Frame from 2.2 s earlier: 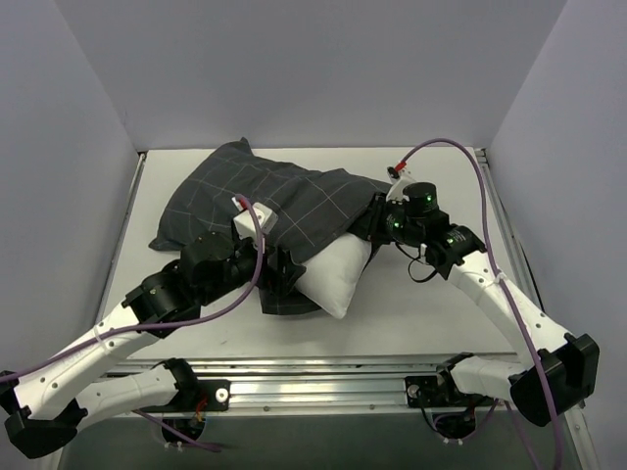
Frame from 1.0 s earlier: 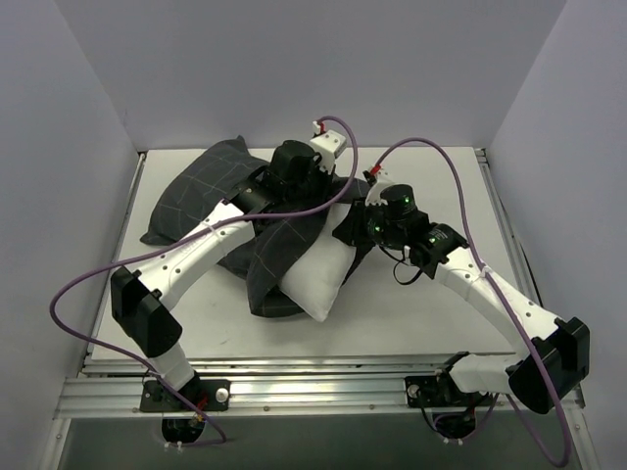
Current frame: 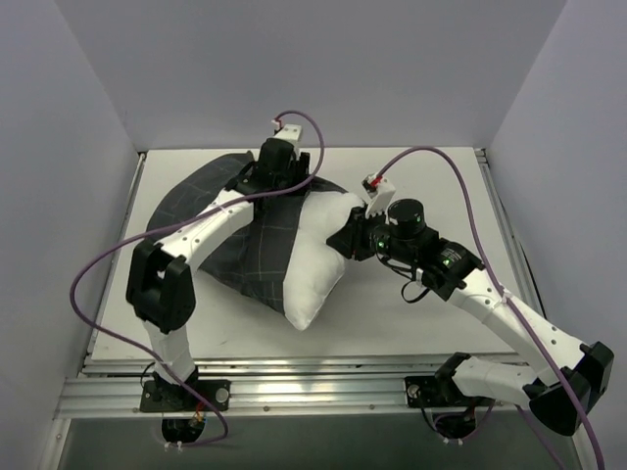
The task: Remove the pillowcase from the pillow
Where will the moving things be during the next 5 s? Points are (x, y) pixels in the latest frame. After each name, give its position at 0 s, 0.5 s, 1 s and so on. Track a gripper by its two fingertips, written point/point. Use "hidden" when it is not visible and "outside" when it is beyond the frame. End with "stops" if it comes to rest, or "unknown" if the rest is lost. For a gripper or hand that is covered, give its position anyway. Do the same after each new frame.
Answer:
white pillow: (260, 228) (259, 219) (256, 220) (255, 220) (259, 219) (281, 220) (300, 219) (308, 214) (307, 209) (315, 212) (299, 219)
dark checked pillowcase: (236, 217) (233, 212) (232, 211) (229, 211) (223, 204) (253, 198) (275, 192) (277, 193) (275, 191) (276, 193) (270, 203)
robot's left gripper: (285, 179)/(305, 182) (249, 134)/(286, 139) (254, 233)/(282, 238) (261, 254)/(269, 255) (235, 263)/(235, 263) (243, 245)/(243, 245) (278, 251)/(279, 251) (291, 243)/(292, 243) (295, 244)/(295, 244) (280, 216)/(280, 216) (247, 226)/(273, 212)
robot's right gripper: (327, 241)/(331, 240) (318, 216)/(323, 215) (318, 214)/(323, 214) (318, 215)/(323, 214) (329, 216)/(334, 216) (352, 224)/(357, 224) (357, 240)/(392, 238) (322, 261)/(359, 244) (348, 243)/(352, 242) (341, 225)/(345, 224) (344, 245)/(347, 244)

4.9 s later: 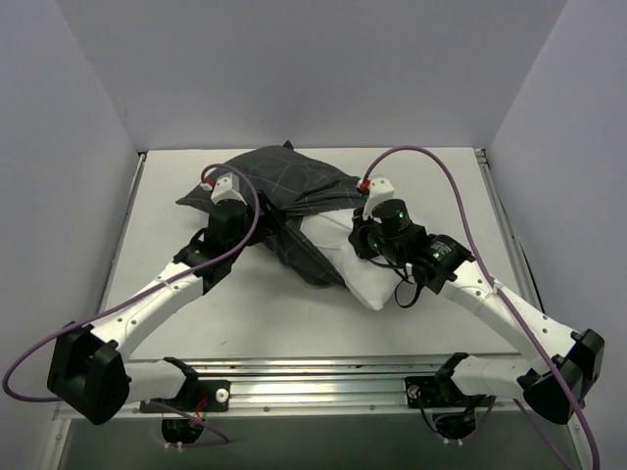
white pillow: (305, 217) (285, 223) (290, 226) (292, 227) (293, 228) (298, 231) (303, 250) (272, 255) (256, 257) (278, 244) (302, 237)
dark checked pillowcase: (276, 201) (254, 210) (257, 213) (260, 215) (262, 217) (267, 219) (273, 235) (253, 228) (243, 225) (286, 208) (330, 205)
robot's left gripper: (255, 224)/(282, 213) (238, 239)/(258, 222) (269, 235)/(291, 231) (245, 247)/(269, 239) (232, 256)/(250, 241) (234, 246)/(234, 246) (190, 231)/(190, 231) (180, 219)/(182, 215) (220, 214)/(250, 203) (244, 238)/(273, 232) (266, 210)/(296, 210)
robot's right gripper: (350, 238)/(354, 236) (334, 248)/(338, 246) (340, 248)/(343, 247) (336, 251)/(340, 249) (336, 251)/(340, 250) (342, 251)/(346, 249) (395, 235)/(398, 235) (361, 258)/(374, 255) (322, 257)/(351, 250) (311, 273)/(315, 271) (319, 265)/(329, 262)

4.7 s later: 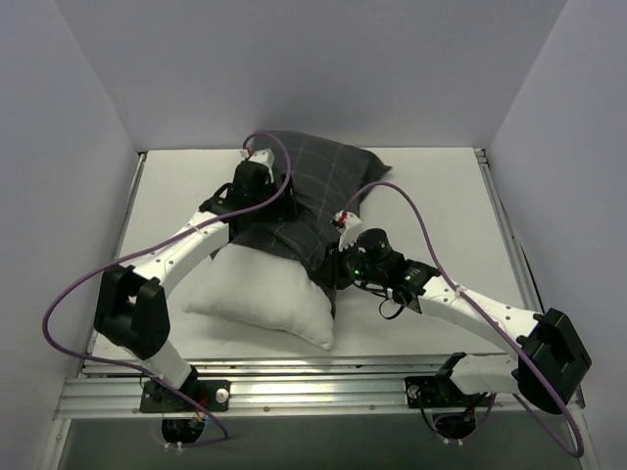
white pillow: (290, 238) (308, 237) (306, 232) (300, 212) (300, 212) (304, 210) (312, 203) (321, 211) (321, 228) (321, 238) (321, 239)
dark checked pillowcase: (308, 199) (341, 209) (337, 205) (330, 188) (331, 188) (334, 189) (343, 183) (350, 186) (348, 194) (348, 201) (349, 203)
robot's left gripper: (269, 213)/(298, 209) (257, 221)/(289, 228) (254, 277)/(285, 287) (256, 283)/(288, 296) (250, 274)/(279, 284) (275, 275)/(275, 275) (282, 255)/(282, 255) (250, 252)/(250, 252) (257, 295)/(284, 300) (231, 232)/(262, 227) (233, 259)/(253, 253)
robot's right gripper: (311, 276)/(315, 274) (329, 250)/(351, 247) (328, 246)/(353, 246) (319, 223)/(345, 223) (320, 227)/(346, 227) (322, 254)/(346, 251) (321, 254)/(324, 253) (373, 206)/(376, 207) (372, 219)/(391, 224) (354, 206)/(385, 203) (286, 201)/(313, 181)

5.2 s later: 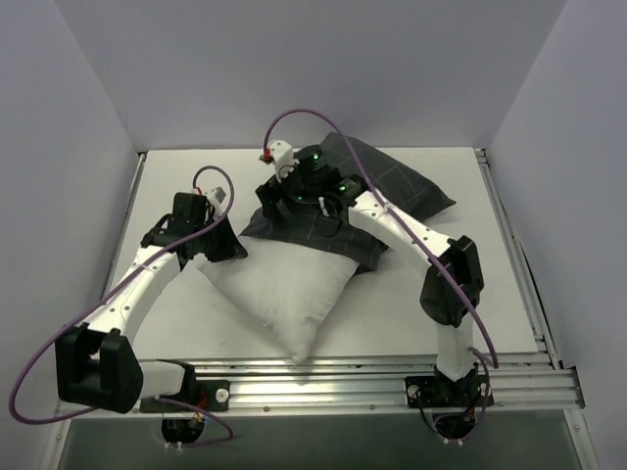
white pillow: (321, 239) (316, 241) (298, 250) (290, 256) (288, 259) (288, 259) (292, 250) (299, 248) (288, 240) (275, 226) (234, 260)
dark checked pillowcase: (350, 203) (354, 204) (378, 224) (380, 232) (377, 231) (374, 230) (374, 219) (372, 208) (364, 191) (372, 161) (442, 177)
robot's left gripper: (246, 253)/(246, 253) (239, 243)/(239, 243) (211, 231)/(211, 231) (212, 241)/(213, 241) (258, 240)/(290, 260) (275, 282)/(297, 300) (289, 265)/(289, 265) (293, 251)/(293, 251) (262, 242)/(262, 242) (221, 217)/(221, 217) (179, 233)/(179, 233)
robot's right gripper: (264, 214)/(287, 190) (280, 210)/(282, 208) (365, 168)/(368, 168) (353, 173)/(361, 173) (346, 179)/(380, 178) (358, 234)/(392, 232) (355, 264)/(386, 261) (348, 260)/(377, 257) (375, 210)/(377, 210) (425, 142)/(428, 143) (503, 129)/(506, 131)

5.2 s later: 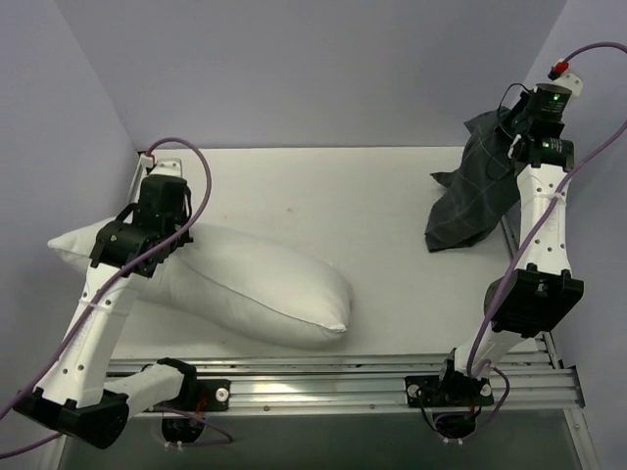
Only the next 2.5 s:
white pillow: (214, 279) (221, 235) (213, 241) (211, 246) stops
dark checked pillowcase: (477, 187) (457, 174) (402, 204) (368, 223) stops
robot's left gripper: (174, 230)/(174, 230) (186, 140)/(186, 140) (191, 218)/(191, 218) (222, 266)/(223, 266) (200, 214)/(234, 206) (84, 207)/(132, 194)
robot's right gripper: (503, 124)/(505, 125) (476, 74)/(479, 75) (434, 160)/(437, 161) (425, 232)/(444, 249) (467, 172)/(500, 198) (528, 169)/(579, 195)

